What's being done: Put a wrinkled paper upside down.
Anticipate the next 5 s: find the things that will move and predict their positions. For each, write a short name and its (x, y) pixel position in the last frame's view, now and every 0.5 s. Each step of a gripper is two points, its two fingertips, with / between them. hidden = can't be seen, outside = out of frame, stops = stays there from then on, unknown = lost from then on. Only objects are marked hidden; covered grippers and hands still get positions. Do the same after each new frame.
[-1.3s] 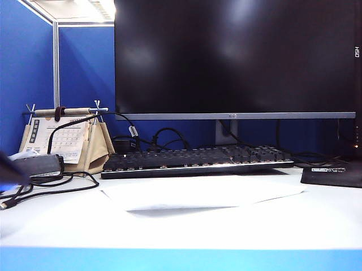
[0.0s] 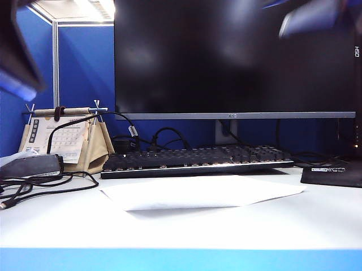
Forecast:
wrinkled white paper: (197, 191) (197, 191) (197, 191) (197, 190) (197, 188) (211, 172) (282, 129) (298, 104) (280, 111) (243, 161) (240, 189)
left gripper: (45, 89)/(34, 98) (71, 61)/(59, 71) (75, 56)/(64, 65) (77, 54)/(66, 63) (79, 52)/(69, 61) (81, 50)/(71, 60) stops
right gripper: (262, 8)/(280, 37) (190, 100)/(225, 161) (160, 152)/(197, 209) (163, 167)/(195, 216) (168, 182)/(181, 202) (183, 177)/(184, 179) (250, 129)/(253, 131) (319, 90)/(320, 92) (353, 91)/(354, 92) (331, 156)/(333, 156) (305, 213)/(309, 213)

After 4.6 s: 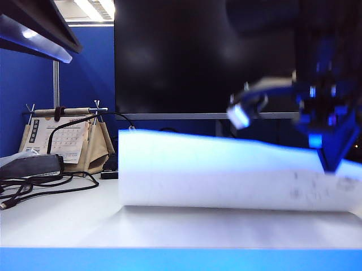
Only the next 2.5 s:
wrinkled white paper: (239, 174) (240, 195) (251, 200) stops
left gripper: (81, 50)/(71, 60) (81, 50)/(71, 60) (80, 51)/(71, 62) (56, 11)/(43, 24) outside outside
right gripper: (329, 173)/(331, 173) (297, 227)/(300, 227) (278, 206)/(282, 208) (235, 35)/(253, 41) outside outside

